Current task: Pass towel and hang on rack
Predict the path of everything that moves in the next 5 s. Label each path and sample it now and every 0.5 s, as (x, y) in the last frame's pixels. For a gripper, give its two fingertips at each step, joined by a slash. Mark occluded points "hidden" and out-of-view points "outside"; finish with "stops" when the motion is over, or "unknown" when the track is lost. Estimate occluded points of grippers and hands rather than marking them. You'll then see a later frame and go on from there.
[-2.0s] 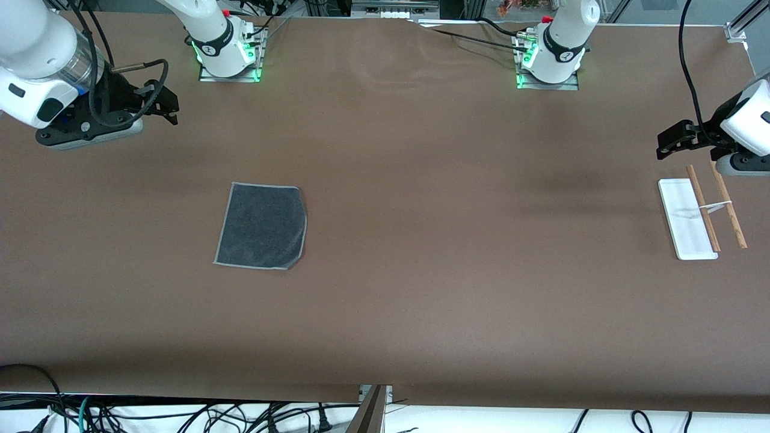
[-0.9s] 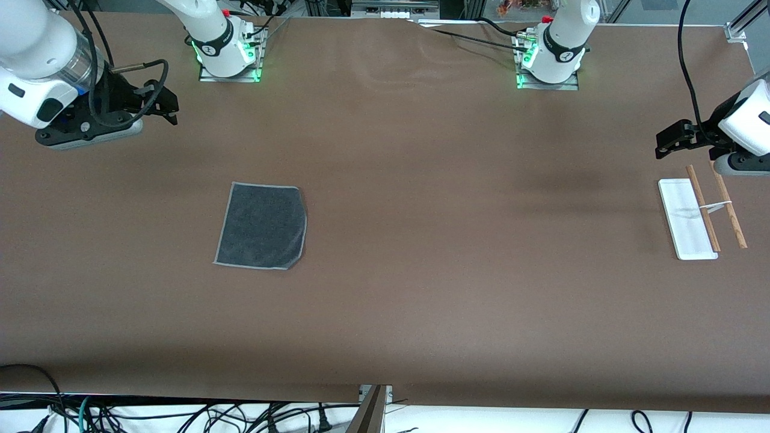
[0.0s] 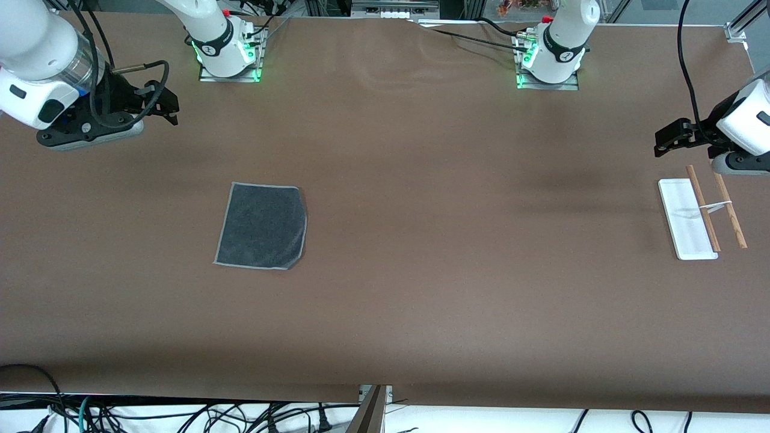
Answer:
dark grey towel: (261, 226) (261, 226) (261, 226) (261, 226) (261, 226) (260, 225) (256, 223) (253, 220) (249, 217) (287, 196) (344, 166)
robot's left gripper: (658, 152)/(707, 153) (658, 152)/(707, 153) (658, 151)/(707, 152) (658, 151)/(707, 152) (658, 151)/(707, 152) (658, 151)/(707, 152) (658, 151)/(707, 152) (658, 151)/(707, 152) (640, 145)/(688, 148) (599, 147)/(638, 158) (537, 165)/(563, 189)
robot's right gripper: (125, 132)/(173, 121) (131, 135)/(178, 125) (182, 170)/(220, 167) (204, 172)/(236, 176) (217, 188)/(245, 192) (223, 190)/(240, 193) (231, 191)/(232, 191) (235, 184)/(235, 184) (228, 177)/(229, 177) (264, 158)/(265, 158) (334, 128)/(336, 128)

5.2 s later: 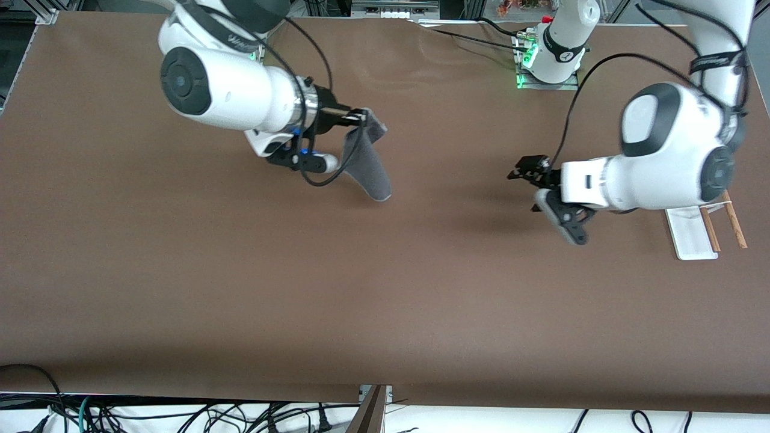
dark grey towel: (366, 155) (416, 143) (434, 138) (434, 138) (432, 137) (433, 137) (434, 137) (448, 156) (468, 183) (513, 198) (601, 194)
robot's left gripper: (513, 175)/(535, 204) (465, 181)/(478, 216) (479, 170)/(484, 208) (464, 162)/(464, 200) (452, 167)/(448, 204) (431, 154)/(424, 188) (424, 161)/(422, 172) (435, 175)/(434, 176) (460, 187)/(460, 188) (522, 181)/(522, 182) (645, 177)/(645, 178)
robot's right gripper: (360, 120)/(361, 121) (422, 110)/(423, 111) (440, 104)/(441, 104) (441, 103)/(443, 103) (441, 104)/(442, 104) (441, 104)/(442, 104) (440, 105)/(441, 105) (434, 109)/(439, 112) (400, 112)/(431, 127) (308, 117)/(351, 121) (201, 137)/(246, 133)

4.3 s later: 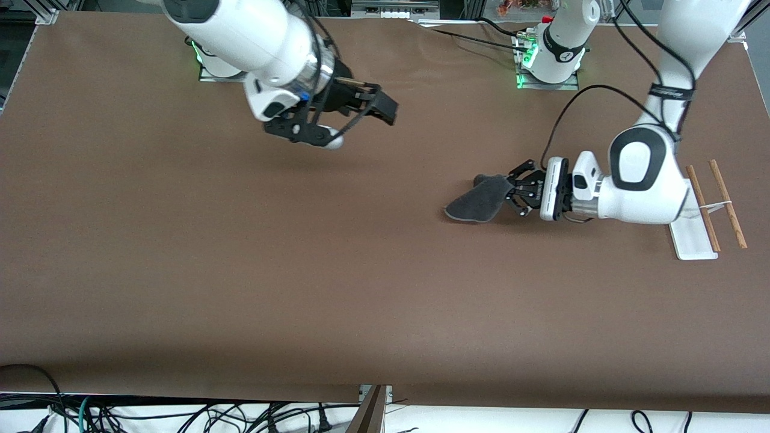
dark grey towel: (480, 200) (567, 196) (655, 191) (709, 190) (708, 194) (708, 194) (709, 194) (708, 194) (706, 195) stops
robot's left gripper: (492, 185)/(491, 186) (598, 177)/(597, 178) (697, 173)/(697, 174) (746, 175)/(746, 176) (743, 186)/(743, 187) (738, 181)/(747, 198) (753, 177)/outside outside (715, 167)/(749, 195) (653, 165)/(701, 177) (640, 161)/(688, 162)
robot's right gripper: (350, 111)/(391, 120) (236, 135)/(279, 133) (151, 139)/(198, 134) (117, 141)/(166, 135) (119, 146)/(167, 140) (110, 145)/(157, 141) (99, 147)/(146, 143) stops

